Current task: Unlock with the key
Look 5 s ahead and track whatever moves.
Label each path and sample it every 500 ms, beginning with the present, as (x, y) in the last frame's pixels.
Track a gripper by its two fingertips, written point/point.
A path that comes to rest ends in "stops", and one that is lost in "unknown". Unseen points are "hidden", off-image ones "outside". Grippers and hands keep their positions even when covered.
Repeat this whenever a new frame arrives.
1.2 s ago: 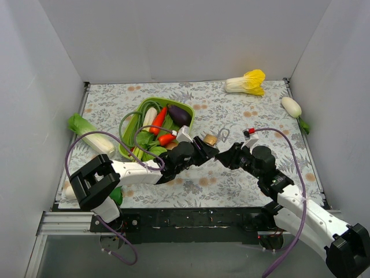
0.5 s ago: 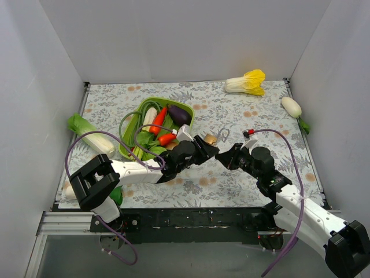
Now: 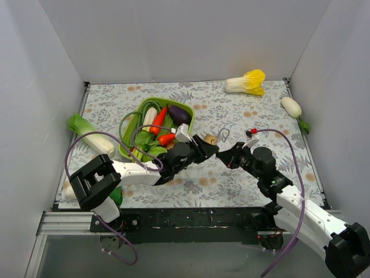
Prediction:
small brass padlock: (217, 149) (217, 144) (218, 142) (218, 142) (218, 148) (215, 161) (206, 178) (203, 183) (205, 183) (206, 182) (206, 177)
robot's left gripper: (214, 150)/(218, 148) (216, 147)/(220, 146) (218, 145)/(221, 144) (219, 144)/(222, 145) (219, 149)/(223, 148) (214, 164)/(217, 166) (204, 182)/(203, 184) (203, 184)/(202, 186) (204, 184)/(202, 186) (203, 181)/(203, 183) (201, 173)/(205, 175)
robot's right gripper: (216, 154)/(216, 154) (217, 152)/(217, 152) (218, 150)/(218, 150) (218, 149)/(218, 149) (221, 155)/(225, 153) (218, 152)/(224, 147) (213, 166)/(214, 157) (209, 178)/(208, 168) (207, 180)/(206, 176) (205, 176)/(205, 176) (207, 168)/(207, 168)

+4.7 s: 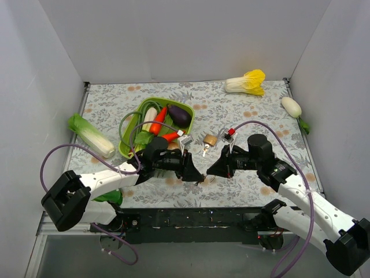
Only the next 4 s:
small brass padlock: (206, 178) (205, 176) (210, 174) hidden hidden hidden (235, 151) stops
robot's left gripper: (201, 175)/(204, 178) (203, 172)/(207, 175) (198, 178)/(204, 179) (216, 170)/(223, 172) (228, 152)/(235, 153) (225, 148)/(239, 153) (215, 150)/(234, 158) (168, 111)/(188, 106) (146, 121)/(167, 115)
robot's right gripper: (206, 172)/(206, 172) (210, 167)/(212, 167) (224, 160)/(233, 159) (232, 153)/(244, 153) (242, 145)/(255, 146) (244, 146)/(257, 147) (246, 142)/(259, 143) (247, 140)/(261, 141) (249, 139)/(263, 140)

